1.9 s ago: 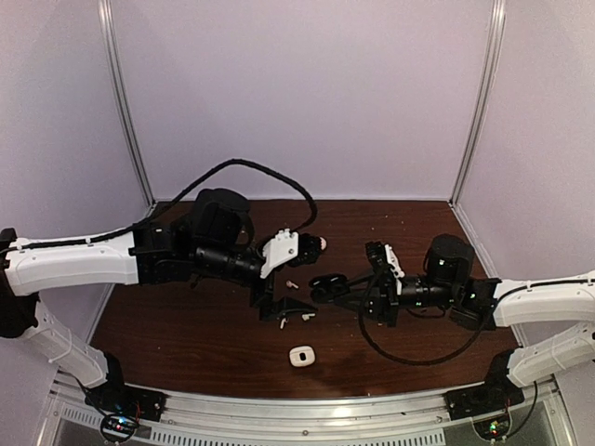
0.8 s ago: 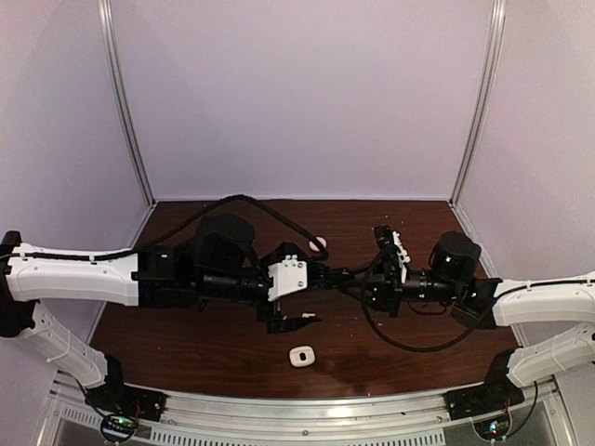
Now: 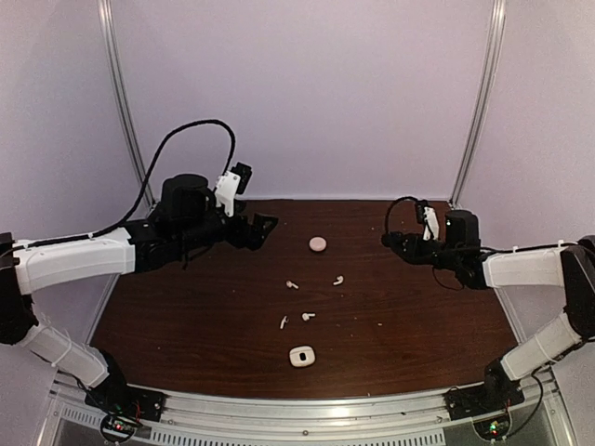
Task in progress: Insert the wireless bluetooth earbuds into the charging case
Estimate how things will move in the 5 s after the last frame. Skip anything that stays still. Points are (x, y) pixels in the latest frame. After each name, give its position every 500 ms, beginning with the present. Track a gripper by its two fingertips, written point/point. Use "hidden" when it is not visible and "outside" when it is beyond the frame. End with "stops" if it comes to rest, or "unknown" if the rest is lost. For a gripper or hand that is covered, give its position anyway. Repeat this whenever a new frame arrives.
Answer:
black charging case: (391, 240) (398, 259) (402, 266) stops
white charging case: (302, 356) (302, 356) (302, 356) (302, 356) (302, 356) (303, 354) (306, 344) (310, 329) (325, 300) (335, 292) hidden
robot's left gripper: (246, 206)/(277, 221) (246, 229)/(275, 245) (262, 270)/(281, 296) (284, 326)/(292, 357) (291, 342)/(299, 368) (293, 345)/(299, 367) (298, 341)/(304, 365) (299, 337)/(304, 355) (324, 284)/(331, 305) (330, 278)/(337, 300) (335, 273)/(343, 296)
robot's right gripper: (392, 242)/(397, 243) (396, 260)/(401, 261) (401, 258)/(414, 261) (401, 244)/(418, 248) (391, 252)/(405, 254) (385, 258)/(396, 260) (381, 278)/(392, 281) (376, 286)/(385, 288) (360, 291)/(361, 291) (351, 293)/(349, 292) (344, 294)/(342, 293)

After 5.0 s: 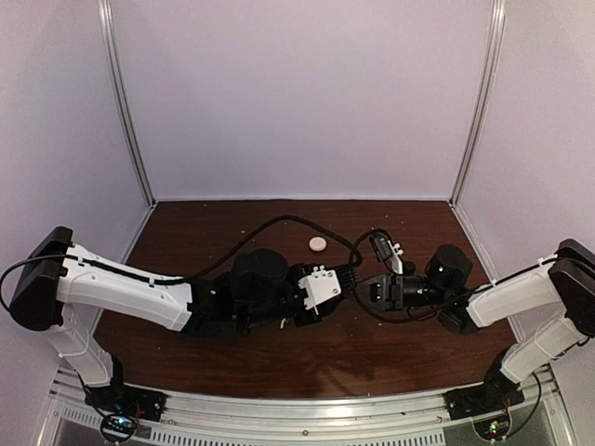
white charging case: hidden hidden hidden hidden hidden (350, 270) (351, 273) (349, 278) (347, 284) (349, 282) (350, 280)
robot's left gripper: (336, 273)/(343, 295) (338, 272)/(346, 295) (339, 274)/(347, 297) (338, 273)/(346, 295) (334, 266)/(347, 301) (312, 239)/(333, 287) (325, 253)/(337, 286) (331, 255)/(341, 281) (321, 240)/(332, 258) (316, 246)/(326, 273) (336, 261)/(341, 285)
robot's right gripper: (344, 294)/(342, 293) (344, 291)/(342, 291) (344, 290)/(342, 290) (344, 290)/(342, 290) (345, 290)/(344, 289) (350, 278)/(348, 274) (346, 289)/(346, 282) stops

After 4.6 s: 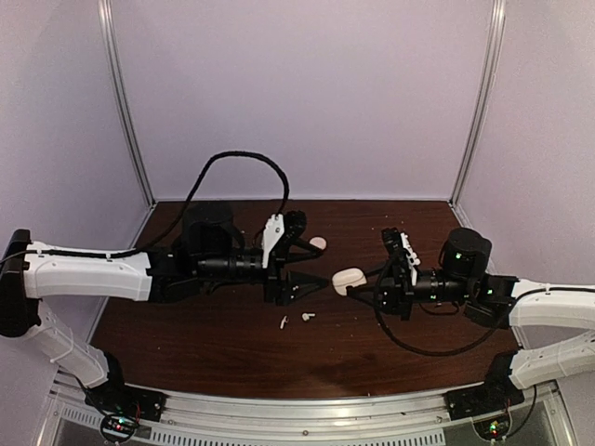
white charging case: (350, 282) (350, 280) (350, 278) (350, 278) (349, 282) (348, 283) (348, 283) (347, 283) (348, 283) (362, 265) (370, 262)
robot's left gripper: (322, 254)/(328, 283) (337, 260)/(342, 282) (337, 258)/(342, 279) (336, 257)/(342, 278) (332, 243)/(339, 266) (343, 263)/(345, 289) (343, 266)/(346, 287) (339, 259)/(342, 279) (334, 248)/(339, 273) (297, 218)/(310, 239) (285, 277)/(295, 290)
robot's right gripper: (347, 293)/(348, 284) (347, 291)/(347, 283) (347, 289)/(347, 281) (347, 290)/(348, 281) (346, 294)/(346, 286) (346, 295)/(346, 286) (346, 295)/(346, 286) (345, 296)/(345, 287) (346, 298)/(346, 289) (354, 284)/(356, 277) (368, 274)/(369, 268)

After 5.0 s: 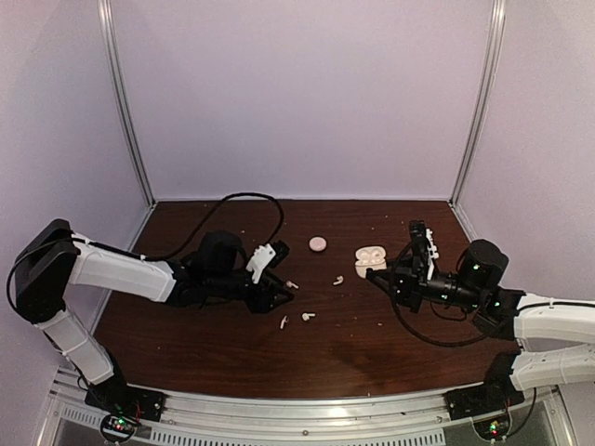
white charging case: (370, 263) (375, 258) (379, 255) stops
robot's left gripper: (284, 285)/(293, 298) (302, 300)/(310, 314) (334, 268)/(346, 283) (332, 268)/(346, 281) (339, 273)/(347, 281) (307, 292)/(311, 296) (316, 282)/(326, 292) (334, 274)/(343, 282) (338, 278)/(342, 282) (316, 292)/(319, 295) (273, 313)/(276, 317)
robot's right gripper: (368, 274)/(369, 268) (368, 272)/(370, 266) (376, 266)/(378, 259) stops

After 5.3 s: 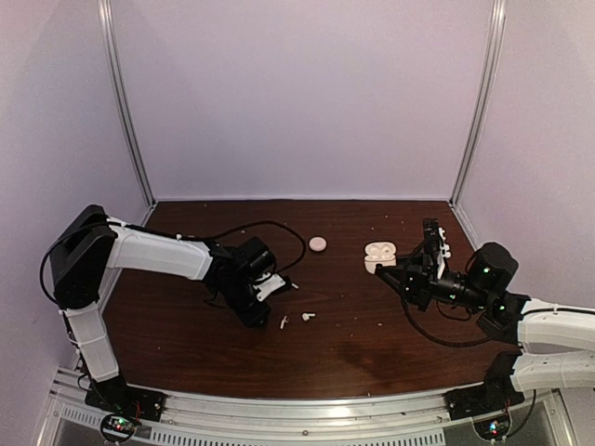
white charging case: (380, 258) (380, 258) (380, 258) (380, 258) (380, 258) (379, 256) (368, 254) (359, 237) (351, 231) stops
white earbud: hidden hidden (249, 325) (249, 325) (251, 320) (259, 300) (278, 225) (299, 208) (317, 209) (329, 215) (336, 216)
robot's left gripper: (259, 319)/(264, 325) (246, 319)/(254, 329) (251, 317)/(257, 325) (251, 320)/(257, 328) (252, 322)/(255, 327) (263, 298)/(267, 302) (277, 225)/(281, 229) (298, 204)/(301, 210) (317, 208)/(321, 213) (330, 212)/(333, 217) (336, 213)/(339, 218)
robot's right gripper: (377, 270)/(378, 264) (377, 270)/(378, 264) (377, 270)/(378, 264) (377, 269)/(379, 263) (377, 269)/(379, 263) (377, 268)/(379, 261) (363, 267)/(365, 258) (352, 248)/(356, 239) (341, 245)/(347, 237) stops

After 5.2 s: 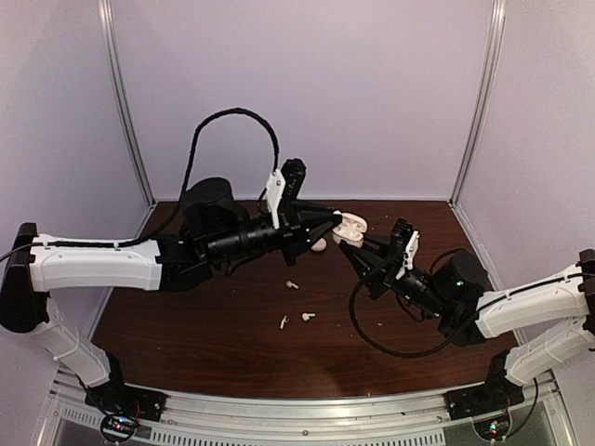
white charging case: (350, 230) (352, 228) (355, 228) (357, 237) (348, 263) (338, 290) (337, 293) (337, 293) stops
white earbud: (337, 216) (339, 217) (340, 220) (340, 230) (331, 262) (320, 293) (320, 298) (321, 298) (322, 298) (323, 296) (324, 294)
robot's left gripper: (337, 213)/(340, 218) (337, 215)/(340, 220) (337, 213)/(345, 224) (322, 211)/(337, 250) (300, 227)/(304, 285) (307, 244)/(302, 304) (317, 246)/(311, 300) (322, 250)/(314, 301) (324, 253)/(316, 302) (327, 255)/(318, 303) (333, 253)/(325, 300)
robot's right gripper: (341, 243)/(347, 235) (343, 241)/(348, 233) (345, 241)/(351, 233) (351, 243)/(356, 235) (342, 279)/(342, 268) (341, 306)/(337, 295) (340, 308)/(336, 297) (340, 308)/(336, 297) (339, 308)/(335, 297) stops

